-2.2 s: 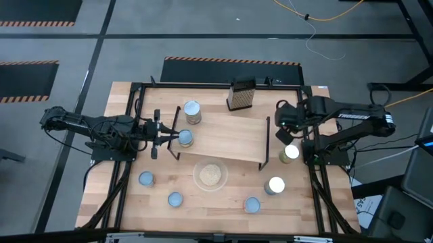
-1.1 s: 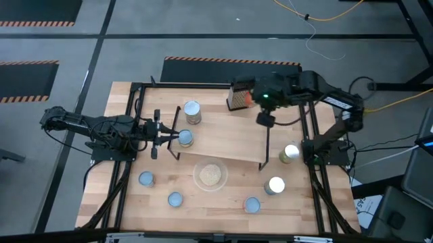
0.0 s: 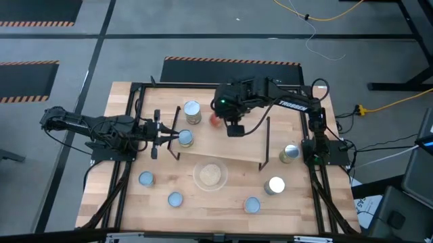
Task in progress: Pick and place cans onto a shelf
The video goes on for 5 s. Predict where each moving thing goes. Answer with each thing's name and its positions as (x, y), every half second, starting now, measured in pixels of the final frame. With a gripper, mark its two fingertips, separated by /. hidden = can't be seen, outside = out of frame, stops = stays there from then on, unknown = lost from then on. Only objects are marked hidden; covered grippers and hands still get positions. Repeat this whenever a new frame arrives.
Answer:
robot's right gripper: (226, 118)/(226, 118) (222, 120)/(222, 120) (222, 122)/(222, 122) (222, 122)/(222, 122) (220, 122)/(220, 121) (219, 122)/(218, 120) (220, 121)/(220, 118) (238, 128)/(238, 125) (257, 146)/(258, 142) (266, 169)/(266, 166) (274, 179)/(274, 176)

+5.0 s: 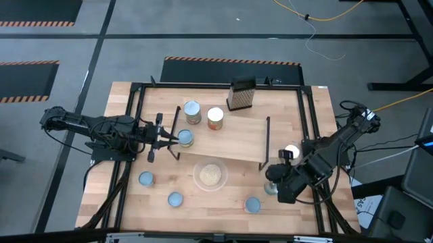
robot's left gripper: (179, 140)/(179, 143) (179, 140)/(179, 143) (180, 147)/(179, 150) (186, 174)/(185, 177) (188, 197)/(187, 200) (177, 216)/(177, 218) (172, 212)/(172, 215) (173, 211)/(173, 217) (175, 205)/(175, 211) (175, 202)/(175, 208) (175, 203)/(175, 206)
robot's right gripper: (274, 179)/(274, 176) (276, 184)/(276, 181) (275, 184)/(276, 181) (275, 184)/(275, 181) (275, 184)/(275, 181) (275, 185)/(275, 181) (270, 189)/(270, 186) stops

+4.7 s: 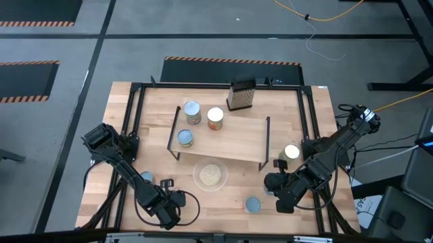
robot's left gripper: (175, 202)/(175, 207) (175, 204)/(175, 205) (175, 205)/(175, 205) (178, 214)/(178, 214) (190, 214)/(190, 214) (206, 184)/(206, 184) (212, 158)/(212, 158) (211, 148)/(211, 148) (208, 148)/(207, 148) stops

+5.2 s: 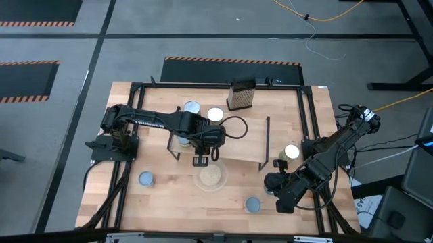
robot's left gripper: (208, 146)/(208, 151) (208, 146)/(208, 151) (207, 142)/(207, 147) (186, 151)/(185, 157) (172, 182)/(169, 187) (172, 191)/(170, 196) stops
robot's right gripper: (269, 191)/(269, 188) (269, 191)/(269, 188) (268, 191)/(268, 188) (268, 192)/(268, 188) (268, 192)/(268, 189) (268, 192)/(268, 186) (288, 177)/(290, 171) (295, 162)/(296, 156) (296, 162)/(297, 156) (293, 161)/(294, 156) (293, 158)/(293, 157)

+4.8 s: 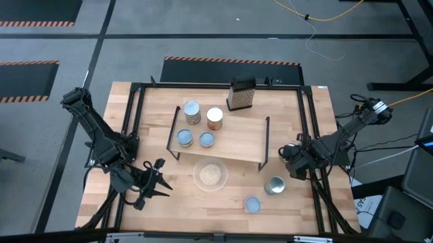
tall green-labelled can: (290, 154) (290, 153) (288, 155) (283, 156) (281, 150) (265, 140) (248, 126) (238, 124) (233, 124) stops
robot's right gripper: (293, 159)/(293, 156) (293, 158)/(293, 157) (292, 159)/(292, 159) (288, 160)/(288, 160) (291, 152)/(291, 152) (274, 143)/(274, 143) (256, 131)/(256, 131) (241, 127)/(241, 127) stops

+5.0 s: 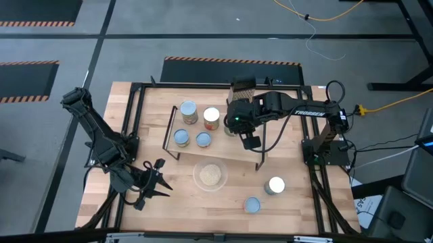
robot's left gripper: (173, 191)/(170, 196) (173, 191)/(170, 196) (173, 191)/(170, 196) (173, 191)/(170, 196) (173, 191)/(170, 196) (173, 191)/(170, 196) (176, 184)/(175, 190) (184, 178)/(183, 184) (174, 187)/(173, 191) (152, 185)/(153, 188) (149, 184)/(150, 188)
robot's right gripper: (238, 129)/(238, 128) (238, 131)/(238, 126) (239, 131)/(237, 125) (243, 134)/(241, 127) (261, 143)/(260, 136) (277, 154)/(278, 148) (280, 158)/(281, 152) stops

